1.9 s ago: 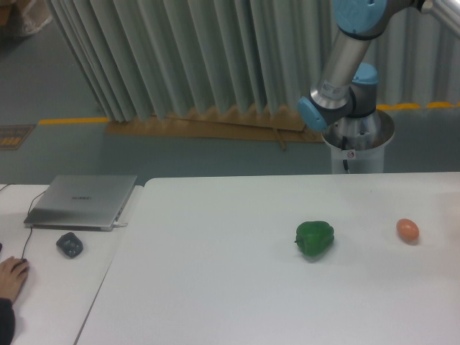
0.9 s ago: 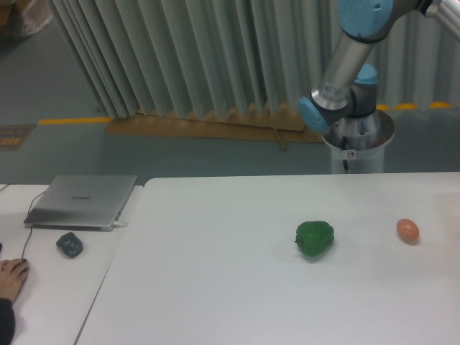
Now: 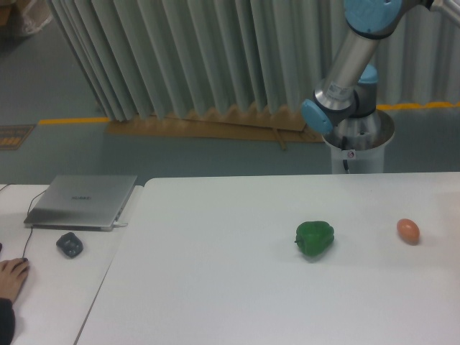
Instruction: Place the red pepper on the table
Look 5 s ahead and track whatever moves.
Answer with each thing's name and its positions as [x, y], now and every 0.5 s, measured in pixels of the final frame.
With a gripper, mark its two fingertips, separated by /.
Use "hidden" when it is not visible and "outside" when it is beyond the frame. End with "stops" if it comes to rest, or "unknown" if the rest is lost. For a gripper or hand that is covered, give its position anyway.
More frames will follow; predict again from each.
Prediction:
red bell pepper: hidden hidden hidden [451, 251] [410, 266] [399, 269] [405, 266] stops
gripper: outside outside outside [458, 261]/[447, 247] [413, 276]/[406, 259] [398, 283]/[391, 263] [398, 286]/[386, 254] [416, 270]/[399, 240] outside stops

